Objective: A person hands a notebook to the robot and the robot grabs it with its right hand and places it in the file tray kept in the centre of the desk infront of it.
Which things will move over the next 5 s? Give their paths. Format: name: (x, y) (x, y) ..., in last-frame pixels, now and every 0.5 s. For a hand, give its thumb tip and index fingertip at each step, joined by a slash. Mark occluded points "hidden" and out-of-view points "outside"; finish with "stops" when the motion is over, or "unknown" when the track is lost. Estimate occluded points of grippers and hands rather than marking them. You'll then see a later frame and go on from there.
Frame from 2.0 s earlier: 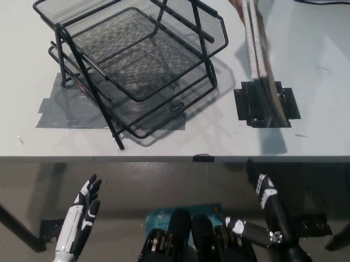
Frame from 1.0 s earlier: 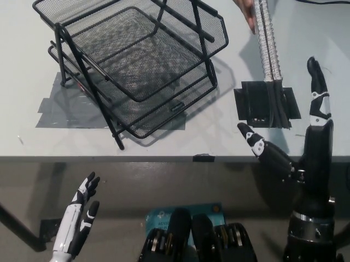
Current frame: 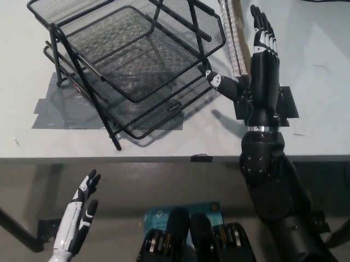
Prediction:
brown spiral notebook: (238, 45) (254, 38) (281, 29) (326, 18) (299, 16) (219, 33) (202, 45) (190, 42) (172, 34) (167, 37) (150, 46)
left robot hand: (95, 200)/(95, 170) (96, 200)/(95, 169) (96, 200)/(95, 170) (96, 200)/(95, 170) (95, 208)/(94, 177) (95, 215)/(94, 185) (96, 216)/(95, 186) (98, 218)/(98, 187) (100, 218)/(100, 187) stops
right robot hand: (200, 67)/(253, 6) (231, 50)/(269, 24) (262, 31)/(295, 28) (304, 6)/(334, 5) (278, 15)/(307, 4) (251, 55)/(251, 38) (229, 65)/(221, 48) (210, 60)/(190, 35) (185, 55)/(169, 28) (180, 56)/(178, 49) (160, 67)/(155, 62)
human hand: (240, 16)/(224, 11) (244, 4)/(234, 12) (246, 3)/(236, 17) outside outside outside outside outside outside outside outside

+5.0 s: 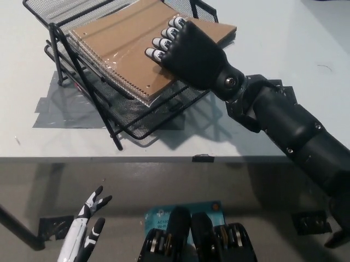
brown spiral notebook: (150, 46) (146, 31) (145, 21) (143, 19) (139, 23) (144, 28) (149, 30) (151, 34) stops
left robot hand: (102, 218)/(102, 187) (103, 217)/(102, 186) (103, 217)/(102, 186) (104, 216)/(104, 184) (106, 216)/(105, 184) (111, 217)/(106, 185) (118, 217)/(106, 185) (119, 214)/(106, 183) (120, 211)/(106, 180) (116, 209)/(105, 179) (102, 212)/(102, 184)
right robot hand: (160, 67)/(155, 62) (153, 48)/(147, 41) (152, 39)/(151, 35) (152, 37)/(153, 35) (147, 44)/(120, 11) (159, 51)/(132, 1) (187, 52)/(174, 0) (220, 54)/(220, 0) (263, 51)/(269, 0) (276, 109)/(287, 32) (215, 234)/(238, 165)

